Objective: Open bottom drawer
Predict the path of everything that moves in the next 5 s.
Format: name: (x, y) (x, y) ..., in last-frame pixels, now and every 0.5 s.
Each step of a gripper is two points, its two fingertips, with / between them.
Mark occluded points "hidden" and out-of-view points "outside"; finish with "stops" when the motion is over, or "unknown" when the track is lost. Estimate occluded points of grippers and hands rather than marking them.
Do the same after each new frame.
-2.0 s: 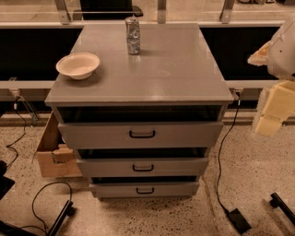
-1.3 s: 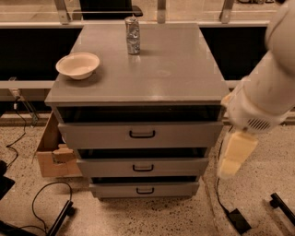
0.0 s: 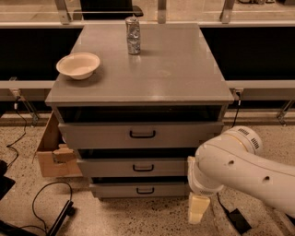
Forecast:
robot gripper with yellow fingers: (189, 158)/(193, 223) (183, 163)/(186, 228) (172, 176)/(176, 233) (163, 184)/(166, 233) (156, 186)/(158, 230) (156, 188)/(159, 233) (156, 187)/(158, 229) (157, 185)/(160, 224) (159, 183)/(161, 218) (160, 183)/(161, 213) (161, 184)/(162, 208)

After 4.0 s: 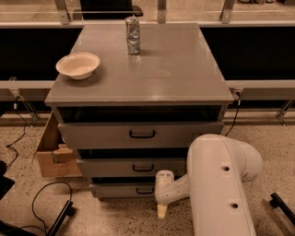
gray drawer with black handle: (144, 187) (144, 188) (144, 188) (144, 190) (144, 194) (144, 196) (144, 196) (144, 196) (144, 195) (144, 196) (144, 201)
robot gripper with yellow fingers: (159, 183)/(161, 218) (160, 183)/(161, 213) (161, 184)/(162, 208) (163, 187)/(163, 205) (167, 195)/(166, 207) (169, 201)/(168, 209) (168, 200)/(168, 210) (167, 195)/(166, 216) (166, 192)/(165, 224) (167, 197)/(165, 228) (167, 210)/(165, 232)

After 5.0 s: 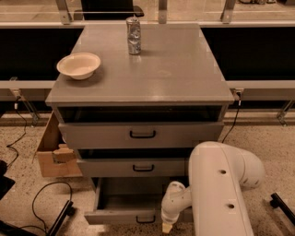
gray drawer with black handle: (144, 201) (144, 204) (144, 207) (144, 207) (144, 209) stops
robot gripper with yellow fingers: (167, 210)/(165, 232) (166, 219)/(165, 234) (166, 228)/(165, 234) (167, 229)/(166, 234) (170, 233)/(170, 234) (173, 234)/(173, 234) (173, 234)/(173, 234) (173, 234)/(173, 234) (172, 233)/(171, 234) (171, 229)/(170, 234) (172, 229)/(171, 234)

